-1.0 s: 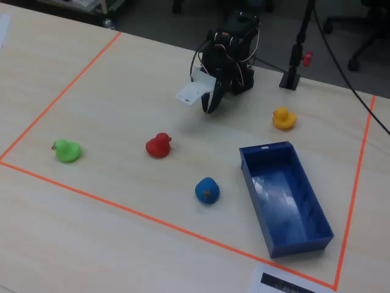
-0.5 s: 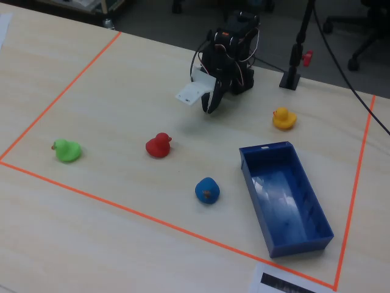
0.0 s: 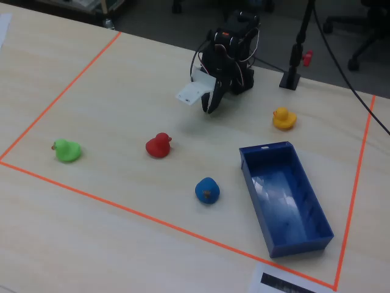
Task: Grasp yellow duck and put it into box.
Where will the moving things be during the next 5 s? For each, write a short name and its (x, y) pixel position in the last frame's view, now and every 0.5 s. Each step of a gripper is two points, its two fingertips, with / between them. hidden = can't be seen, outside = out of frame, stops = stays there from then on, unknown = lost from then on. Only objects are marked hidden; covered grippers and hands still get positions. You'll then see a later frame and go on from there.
yellow rubber duck: (284, 119) (284, 119) (284, 119) (284, 119) (284, 119) (284, 119) (284, 119) (274, 117) (269, 102) (293, 134) (274, 168)
black robot gripper: (205, 112)/(209, 114) (205, 112)/(209, 114) (205, 112)/(209, 114) (216, 110)/(224, 112) (241, 107)/(261, 109) (267, 103)/(297, 106) (269, 114)/(301, 116) (267, 115)/(280, 117) (264, 101)/(272, 105) (287, 133)/(297, 137) (264, 156)/(272, 159)

